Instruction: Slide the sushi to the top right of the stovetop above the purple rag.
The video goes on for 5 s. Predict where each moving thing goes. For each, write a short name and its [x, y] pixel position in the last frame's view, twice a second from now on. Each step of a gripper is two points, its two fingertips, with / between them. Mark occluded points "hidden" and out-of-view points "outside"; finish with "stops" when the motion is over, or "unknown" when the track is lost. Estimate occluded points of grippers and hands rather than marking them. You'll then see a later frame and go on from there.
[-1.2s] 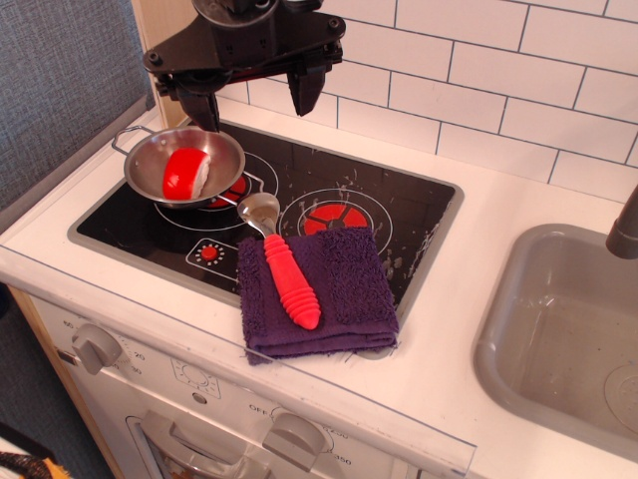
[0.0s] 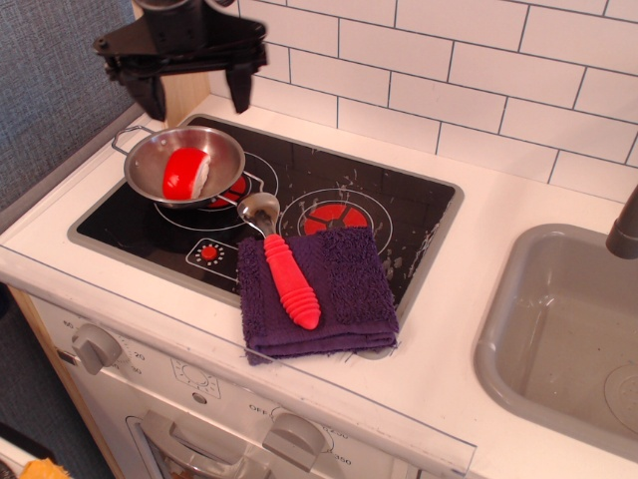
red and white sushi: [186, 175] [186, 175] [185, 175] [181, 175] [181, 142] [253, 119] [368, 135] [425, 173] [429, 203] [421, 203] [421, 203]
black robot gripper: [159, 120]/[241, 112] [148, 153]/[218, 151] [158, 180]/[214, 180] [159, 183]/[205, 184] [157, 150]/[206, 151] [228, 125]/[279, 128] [342, 140]/[394, 144] [399, 177]/[451, 183] [393, 208]/[454, 214] [378, 197]/[453, 202] [390, 157]/[472, 161]

